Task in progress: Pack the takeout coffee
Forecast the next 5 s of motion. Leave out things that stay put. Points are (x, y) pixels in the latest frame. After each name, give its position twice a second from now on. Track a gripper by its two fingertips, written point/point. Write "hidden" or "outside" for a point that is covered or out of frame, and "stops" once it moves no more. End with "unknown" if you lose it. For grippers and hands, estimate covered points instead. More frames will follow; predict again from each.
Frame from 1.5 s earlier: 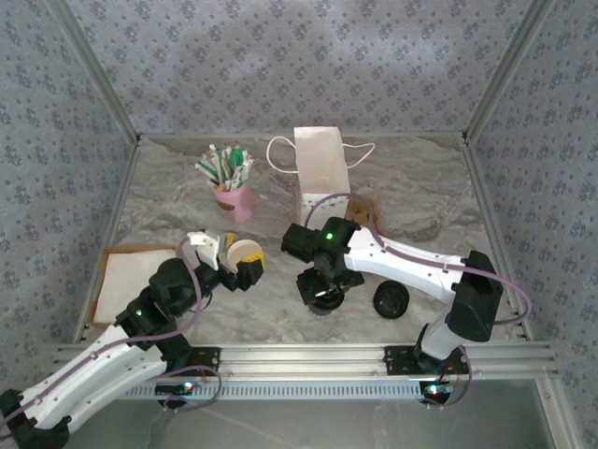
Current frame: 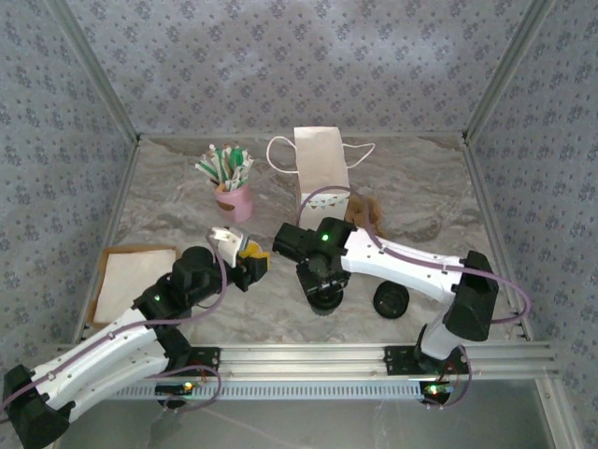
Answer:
robot's left gripper: (258, 247)/(269, 254) (258, 247)/(269, 254) (259, 247)/(269, 254) (259, 247)/(269, 254) (259, 247)/(269, 253) (259, 246)/(270, 253) (261, 248)/(271, 255) (262, 248)/(273, 254) (263, 248)/(273, 254) (259, 245)/(274, 255) (244, 236)/(272, 252)
robot's right gripper: (313, 284)/(333, 277) (314, 285)/(332, 278) (315, 287)/(332, 280) (314, 287)/(332, 280) (314, 294)/(335, 285) (311, 296)/(334, 286) (320, 301)/(327, 299) (324, 305)/(330, 303) (324, 306)/(331, 304) (310, 289)/(330, 284) (308, 290)/(341, 280)

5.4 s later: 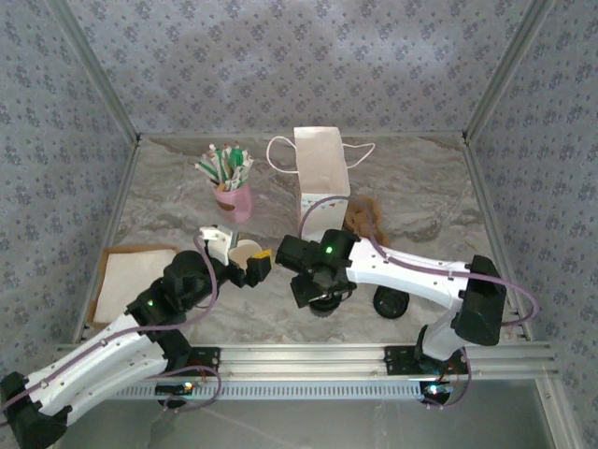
white paper bag: (321, 185) (321, 185) (321, 185) (321, 185) (321, 185) (321, 185) (321, 185) (321, 185) (319, 185) (313, 188) (298, 197)
robot's left gripper: (241, 235)/(270, 250) (242, 236)/(270, 251) (242, 236)/(271, 251) (241, 233)/(271, 246) (230, 201)/(265, 202) (236, 197)/(272, 190) (265, 161)/(292, 156) (278, 157)/(296, 155) (285, 164)/(297, 164) (290, 162)/(290, 162) (271, 177)/(271, 177)
robot's right gripper: (307, 297)/(339, 286) (311, 297)/(340, 286) (310, 294)/(341, 283) (311, 278)/(349, 268) (356, 272)/(391, 265) (383, 272)/(422, 273) (392, 252)/(432, 261) (390, 247)/(423, 256) (382, 245)/(408, 252) (380, 244)/(405, 251) (378, 238)/(405, 245)

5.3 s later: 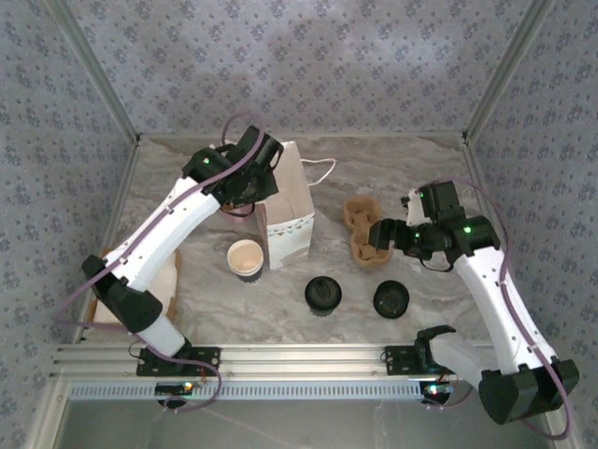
robot's left gripper: (260, 188)/(260, 188) (255, 195)/(273, 186) (233, 188)/(270, 178) (235, 235)/(267, 238) (277, 259)/(309, 274) (275, 265)/(305, 280) stops
robot's right gripper: (372, 239)/(399, 246) (362, 233)/(392, 237) (364, 227)/(399, 229) (367, 220)/(400, 225) (364, 217)/(387, 220) (359, 225)/(379, 223) (357, 227)/(374, 225) (358, 232)/(374, 229) stops

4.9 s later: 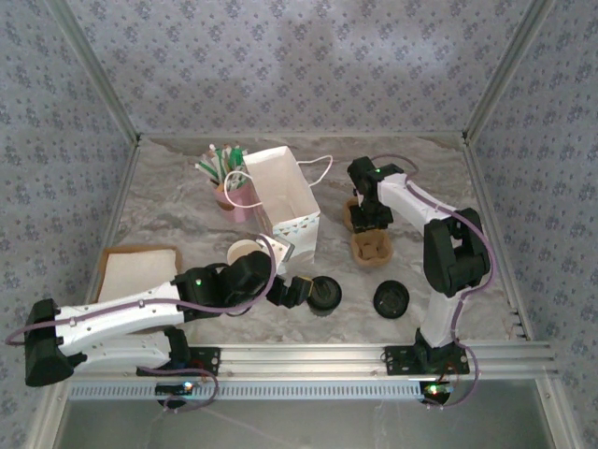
brown pulp cup carrier: (367, 231) (367, 230) (369, 225) (372, 214) (380, 195) (374, 164) (324, 155) (288, 152) (281, 159) (283, 168) (285, 177)
robot's left gripper: (277, 264)/(307, 281) (278, 263)/(308, 280) (279, 263)/(309, 279) (270, 238)/(305, 253) (222, 195)/(261, 196) (212, 189)/(236, 182) (225, 201)/(238, 196) (226, 203)/(240, 199) (226, 206)/(241, 202) stops
robot's right gripper: (362, 231)/(373, 229) (362, 230)/(374, 229) (363, 226)/(374, 225) (367, 216)/(379, 216) (375, 197)/(388, 197) (368, 169)/(380, 169) (319, 158)/(329, 158) (282, 157)/(292, 157) (276, 161)/(286, 162) (274, 172)/(284, 173) (280, 180)/(290, 180)

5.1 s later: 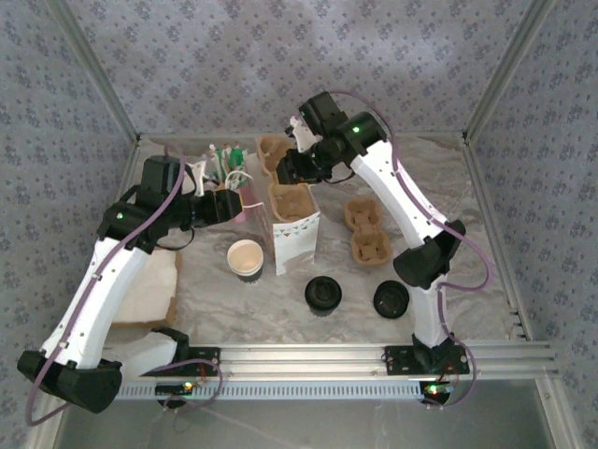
white paper bag: (283, 207) (283, 210) (285, 213) (285, 215) stops
brown pulp cup carrier: (285, 179) (284, 184) (285, 187) (285, 192) (284, 197) (285, 198) (286, 200) (287, 203) (289, 208) (290, 214) (290, 220)
robot's right gripper: (280, 182)/(290, 182) (280, 189)/(290, 188) (283, 193)/(293, 191) (282, 198)/(293, 194) (281, 203)/(291, 200) (284, 204)/(294, 200) (286, 204)/(296, 201) (286, 212)/(295, 207) (287, 215)/(296, 210) (287, 220)/(296, 215) (289, 227)/(298, 222)

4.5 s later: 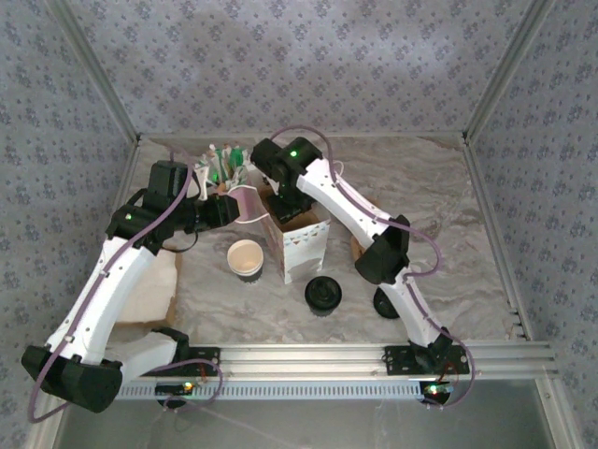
brown pulp cup carrier: (290, 213) (290, 220) (291, 227) (292, 232) stops
robot's left gripper: (231, 212)/(238, 209) (231, 213)/(238, 210) (230, 213)/(238, 211) (230, 213)/(237, 211) (229, 213)/(238, 211) (229, 215)/(239, 211) (223, 215)/(240, 209) (214, 210)/(241, 200) (206, 207)/(234, 198) (193, 212)/(219, 205) (199, 237)/(223, 226)
robot's right gripper: (288, 219)/(296, 214) (289, 226)/(298, 221) (289, 231)/(298, 226) (289, 235)/(298, 230) (288, 235)/(300, 227) (284, 228)/(301, 219) (278, 218)/(301, 206) (274, 214)/(304, 200) (274, 200)/(306, 185) (286, 203)/(322, 186) (309, 221)/(345, 206)

